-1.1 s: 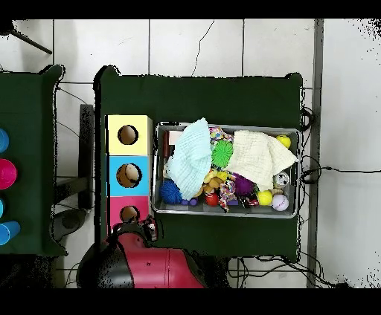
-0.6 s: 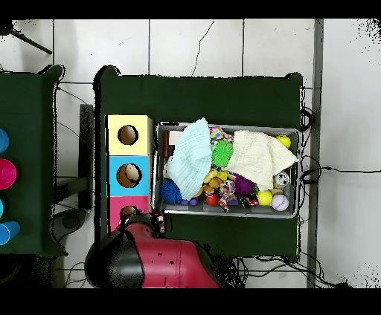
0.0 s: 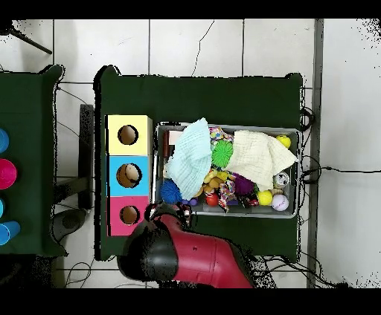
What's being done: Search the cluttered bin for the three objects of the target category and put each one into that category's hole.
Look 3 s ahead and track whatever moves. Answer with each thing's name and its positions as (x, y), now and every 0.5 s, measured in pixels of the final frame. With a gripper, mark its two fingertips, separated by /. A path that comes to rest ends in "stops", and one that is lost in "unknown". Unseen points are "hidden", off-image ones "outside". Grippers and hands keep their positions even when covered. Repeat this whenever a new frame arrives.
gripper: (170, 200)/(184, 201) (192, 201)/(206, 202) (206, 196)/(220, 197) (200, 184)/(213, 184) (177, 184)/(190, 183) (169, 180)/(181, 178) (177, 180)/(190, 179)

